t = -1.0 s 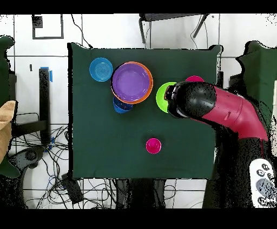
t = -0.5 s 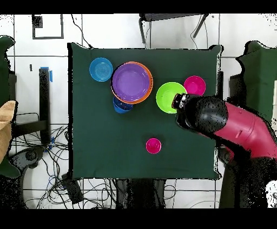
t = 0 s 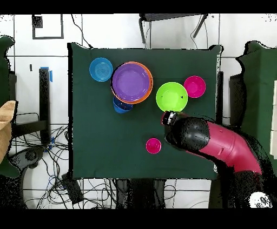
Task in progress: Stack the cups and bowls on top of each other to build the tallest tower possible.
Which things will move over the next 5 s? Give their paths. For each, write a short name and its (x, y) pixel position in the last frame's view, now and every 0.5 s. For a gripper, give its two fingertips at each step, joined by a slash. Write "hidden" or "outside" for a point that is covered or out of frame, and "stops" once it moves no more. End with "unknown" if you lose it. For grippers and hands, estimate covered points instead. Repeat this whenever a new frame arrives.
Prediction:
gripper: (170, 119)/(179, 122) (163, 123)/(172, 126) (162, 121)/(171, 123) (157, 119)/(166, 122) (147, 118)/(155, 120) (143, 118)/(152, 119) (148, 122)/(156, 124) (147, 128)/(155, 130) (141, 138)/(149, 140) (142, 144)/(150, 146) (145, 142)/(153, 144)

